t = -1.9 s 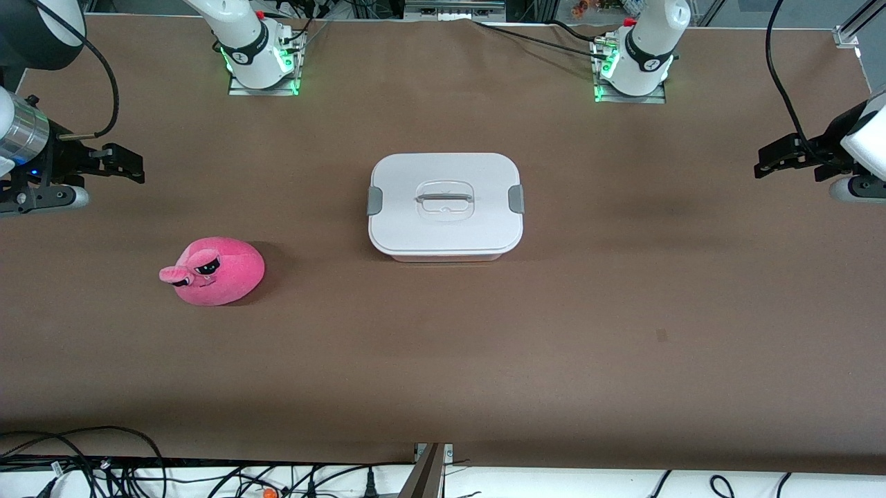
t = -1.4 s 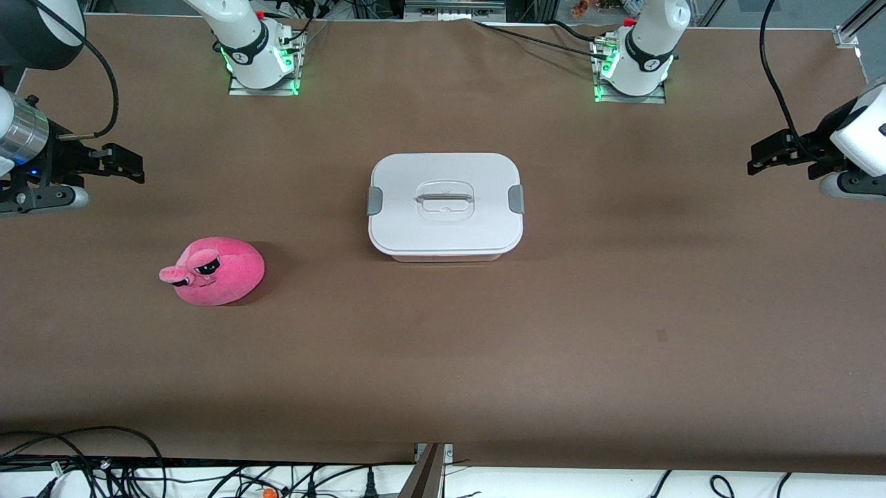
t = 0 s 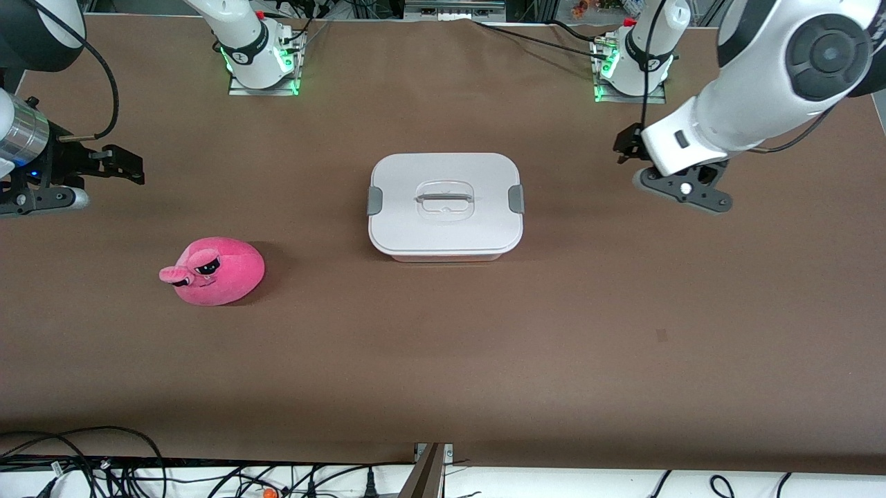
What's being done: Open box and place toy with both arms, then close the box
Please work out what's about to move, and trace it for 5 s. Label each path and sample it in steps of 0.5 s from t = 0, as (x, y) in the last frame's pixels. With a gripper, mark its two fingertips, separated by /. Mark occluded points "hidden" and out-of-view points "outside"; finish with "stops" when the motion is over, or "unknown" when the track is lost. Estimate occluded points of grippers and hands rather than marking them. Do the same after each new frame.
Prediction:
white box lid with grey clips: (446, 203) (446, 203) (446, 203) (446, 203) (446, 203) (446, 203) (446, 205) (456, 209) (504, 236) (579, 274) (652, 291)
pink plush toy: (216, 271) (216, 271) (216, 271) (216, 271) (216, 271) (216, 271) (216, 271) (217, 271) (224, 274) (235, 275) (255, 245)
robot's left gripper: (622, 159)/(671, 177) (545, 158)/(590, 180) (492, 168)/(531, 193) (453, 180)/(484, 209) (444, 190)/(468, 222) (444, 192)/(461, 217) (451, 203)/(454, 209) (456, 197)/(458, 199) (496, 205)/(498, 208) (590, 254)/(593, 256) (680, 275)/(683, 277)
robot's right gripper: (84, 184)/(139, 179) (86, 186)/(141, 181) (86, 187)/(141, 181) (88, 190)/(142, 185) (101, 202)/(153, 196) (121, 228)/(165, 214) (148, 248)/(186, 228) (162, 255)/(199, 236) (186, 273)/(220, 254) (210, 275)/(220, 270) (226, 252)/(229, 249)

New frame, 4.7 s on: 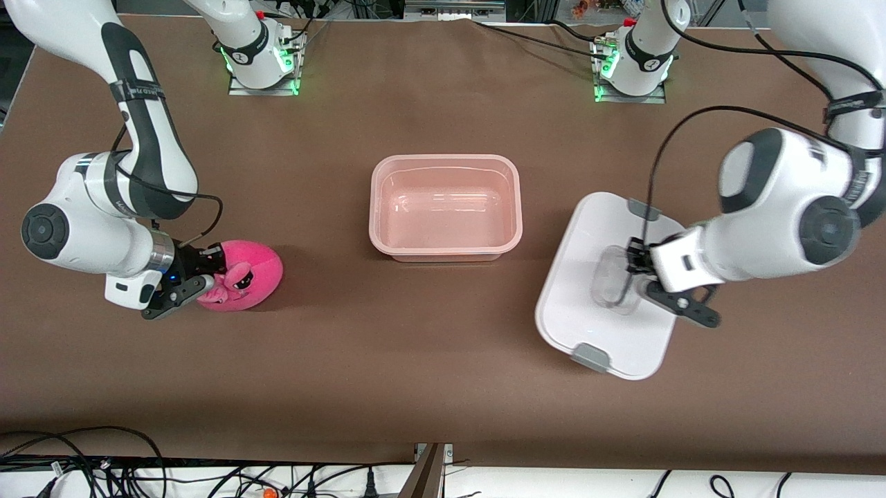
white box lid with grey clips: (611, 286) (679, 294) (685, 292) (680, 283) (677, 281) (676, 280) (674, 278) (674, 274) (629, 261) (545, 227) (453, 192)
pink plush toy: (239, 275) (264, 227) (310, 191) (345, 184) (365, 189) (376, 191) (384, 191) (422, 215) stops
robot's left gripper: (627, 266)/(630, 268) (699, 276)/(703, 277) (703, 273)/(706, 274) (698, 266)/(701, 267) (696, 264)/(699, 265) (693, 264)/(697, 265) (692, 263)/(695, 264) (692, 259)/(695, 260) (679, 257)/(682, 258) (561, 213)/(564, 216) (459, 170)/(460, 173)
robot's right gripper: (217, 274)/(223, 271) (239, 227)/(241, 224) (314, 178)/(316, 175) (356, 169)/(358, 165) (377, 175)/(379, 172) (386, 177)/(388, 173) (387, 185)/(406, 164) (332, 165)/(380, 154) (231, 197)/(286, 194) (136, 217)/(194, 210) (95, 210)/(153, 205)

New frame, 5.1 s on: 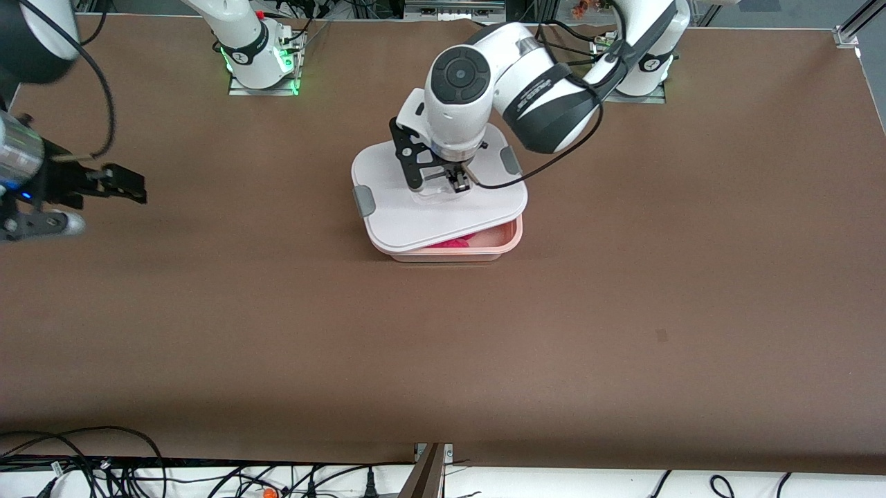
white box lid with grey clips: (440, 188) (445, 200) (447, 201) (450, 204) (452, 207) (449, 206) stops
robot's left gripper: (452, 172)/(452, 175) (456, 190)/(456, 193) (457, 190)/(457, 193) (465, 198)/(465, 201) (462, 197)/(462, 200) (461, 196)/(461, 199) (454, 194)/(455, 197) stops
robot's right gripper: (85, 203)/(143, 198) (69, 173)/(125, 170) (56, 163)/(111, 162) stops

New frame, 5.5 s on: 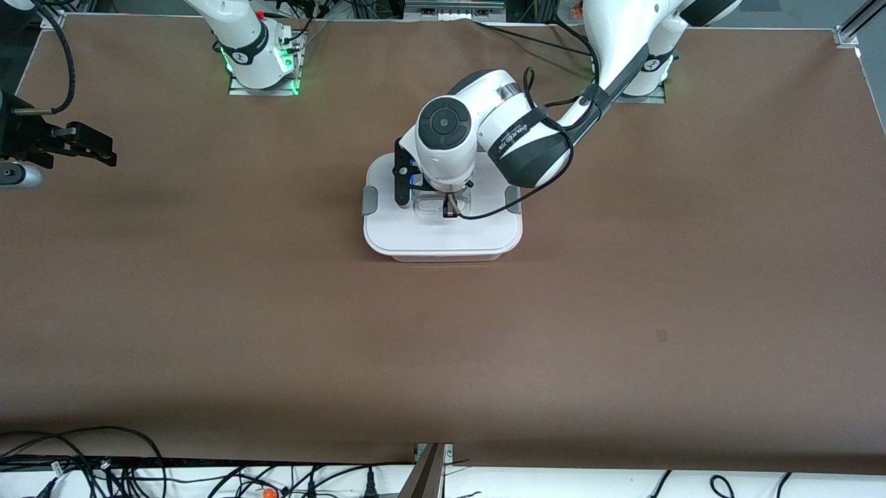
robot's left gripper: (451, 196)/(451, 199) (456, 195)/(456, 198) (456, 195)/(456, 198) (456, 195)/(457, 198) (456, 195)/(456, 198) (456, 195)/(456, 198) (455, 194)/(456, 197) (453, 191)/(453, 195) (454, 194)/(454, 197) (457, 193)/(459, 207) (468, 179)/(481, 220)

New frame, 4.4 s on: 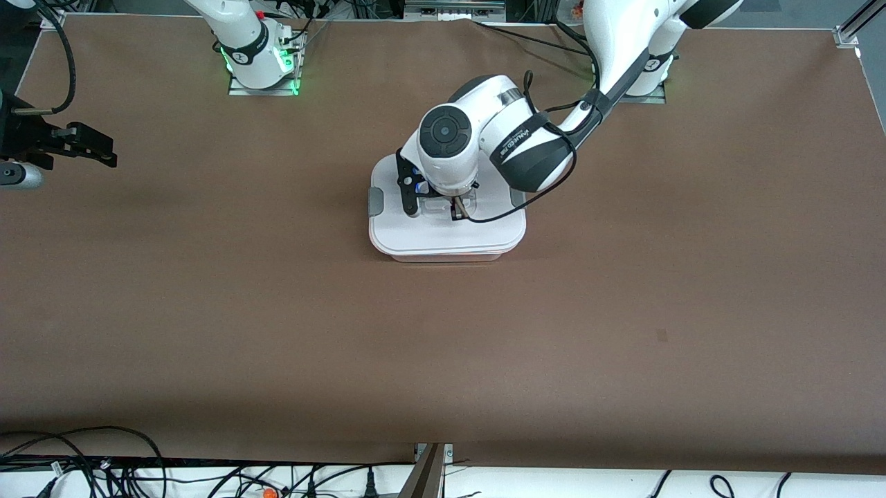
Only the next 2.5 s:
robot's left gripper: (456, 194)/(457, 202) (460, 182)/(470, 218) (529, 165)/(560, 206) (634, 143)/(693, 158) (696, 140)/(759, 143) (750, 164)/(814, 158)

